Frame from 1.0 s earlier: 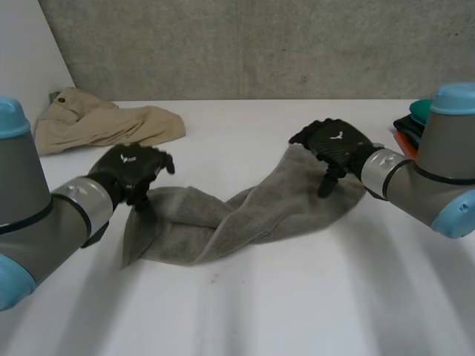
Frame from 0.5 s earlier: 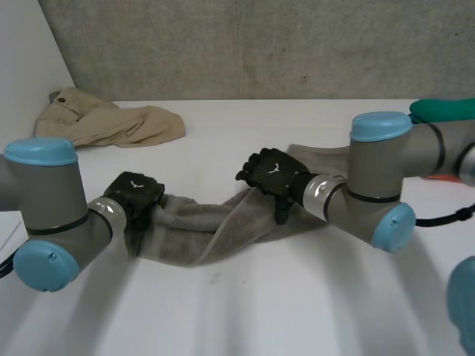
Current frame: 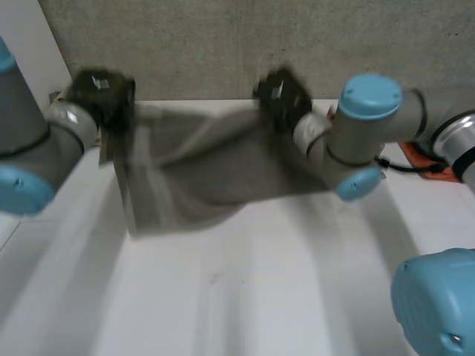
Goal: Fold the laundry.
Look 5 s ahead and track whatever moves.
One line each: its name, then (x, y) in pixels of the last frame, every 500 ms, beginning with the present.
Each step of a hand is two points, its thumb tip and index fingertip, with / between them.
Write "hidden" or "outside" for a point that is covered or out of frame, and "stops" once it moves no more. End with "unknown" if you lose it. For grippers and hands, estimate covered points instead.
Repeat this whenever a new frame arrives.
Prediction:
gray towel: (219, 165) (223, 145) (232, 190) (232, 190) (256, 148) (256, 167) (259, 171) (251, 153) (243, 185) (234, 180) (224, 162)
left robot hand: (124, 130)/(131, 119) (134, 139)/(137, 130) (123, 180)/(134, 143) (123, 206)/(140, 162) (171, 226)/(188, 180) (180, 223)/(192, 163) (210, 214)/(204, 174) (141, 136)/(138, 119) (135, 147)/(140, 135) (131, 168)/(136, 155) (121, 185)/(126, 171)
right robot hand: (273, 128)/(263, 115) (281, 182)/(268, 163) (298, 213)/(259, 163) (289, 183)/(272, 172) (318, 76)/(308, 62) (305, 82)/(293, 67) (306, 82)/(294, 65) (350, 81)/(339, 69) (328, 150)/(319, 139) (320, 187)/(307, 169) (320, 212)/(302, 186)

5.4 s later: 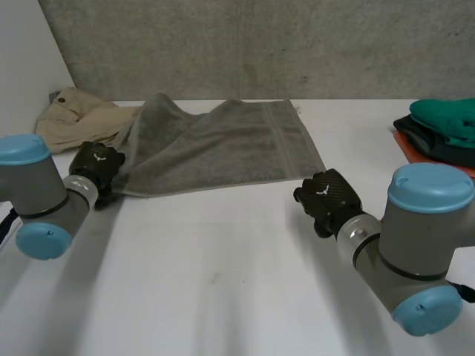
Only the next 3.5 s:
gray towel: (217, 148) (199, 141) (182, 133) (192, 141) (216, 110) (242, 72) (246, 120) (249, 157)
left robot hand: (113, 198)/(117, 183) (112, 141)/(119, 124) (111, 84)/(120, 65) (73, 62)/(73, 47) outside outside outside (104, 182)/(108, 174)
right robot hand: (320, 232)/(298, 199) (297, 223)/(283, 177) (274, 214)/(269, 156) (356, 124)/(353, 96) outside outside outside (380, 197)/(377, 183)

